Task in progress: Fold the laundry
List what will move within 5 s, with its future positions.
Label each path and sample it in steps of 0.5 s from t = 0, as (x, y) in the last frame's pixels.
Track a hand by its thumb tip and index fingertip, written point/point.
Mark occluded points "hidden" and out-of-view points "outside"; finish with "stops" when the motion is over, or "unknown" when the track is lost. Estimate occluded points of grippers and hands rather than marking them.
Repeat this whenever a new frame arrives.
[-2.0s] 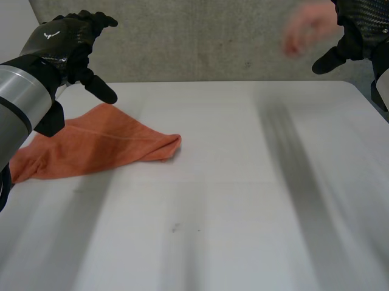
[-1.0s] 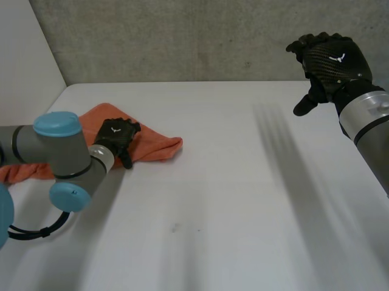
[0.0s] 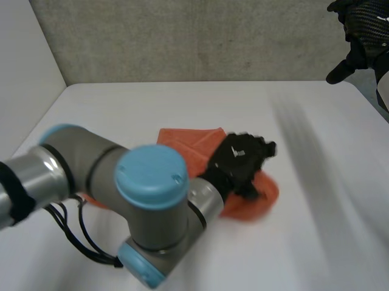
orange towel: (182, 179) (185, 183) (185, 183) (185, 183) (182, 180) (179, 177) (169, 173) (163, 170) (159, 168) (157, 169) (172, 159)
left robot hand: (258, 196)/(274, 150) (165, 167)/(179, 113) (127, 192)/(137, 145) (186, 169)/(202, 135) (171, 161)/(188, 129) (155, 154)/(173, 123) (144, 146)/(160, 116) (134, 133)/(148, 106) (126, 127)/(137, 102) (121, 130)/(131, 105) (120, 155)/(131, 129)
right robot hand: (329, 81)/(328, 9) (304, 129)/(292, 73) (260, 189)/(243, 142) (280, 207)/(261, 155) (266, 198)/(249, 149) (252, 190)/(236, 143) (235, 213)/(214, 171) (243, 232)/(213, 193) (246, 228)/(218, 199) (229, 219)/(213, 202) (257, 135)/(250, 122)

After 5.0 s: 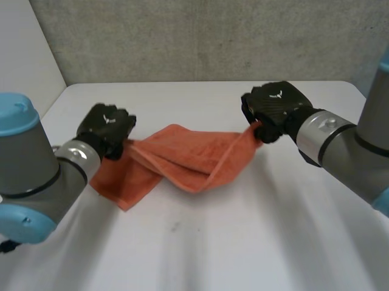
orange towel: (172, 159) (167, 76) (178, 110) (187, 152) (189, 153) (189, 155) (190, 154) (191, 150) (149, 159) (194, 70) (188, 80)
left robot hand: (120, 155)/(131, 129) (110, 81)/(118, 58) (121, 108)/(128, 87) (118, 154)/(128, 121) (110, 183)/(115, 148) (120, 188)/(123, 159) (128, 177)/(130, 155) (125, 150)/(126, 135) (81, 96)/(85, 70) outside (89, 98)/(93, 73)
right robot hand: (257, 135)/(250, 122) (266, 71)/(260, 50) (261, 120)/(253, 103) (255, 136)/(250, 125) (256, 133)/(252, 123) (255, 142)/(250, 131) (255, 143)/(250, 133) (257, 137)/(253, 126) (317, 103)/(307, 89) (316, 4)/(307, 0) (296, 115)/(280, 89)

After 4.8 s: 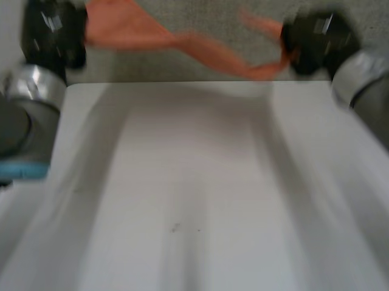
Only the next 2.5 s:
orange towel: (179, 41) (201, 139) (206, 162) stops
left robot hand: (81, 62)/(84, 35) (101, 151)/(107, 129) (106, 170)/(111, 150) (106, 172)/(112, 151) stops
right robot hand: (296, 65)/(287, 49) (296, 189)/(269, 150) (271, 201)/(233, 169) (260, 193)/(226, 174) (261, 198)/(230, 176) (266, 195)/(237, 175)

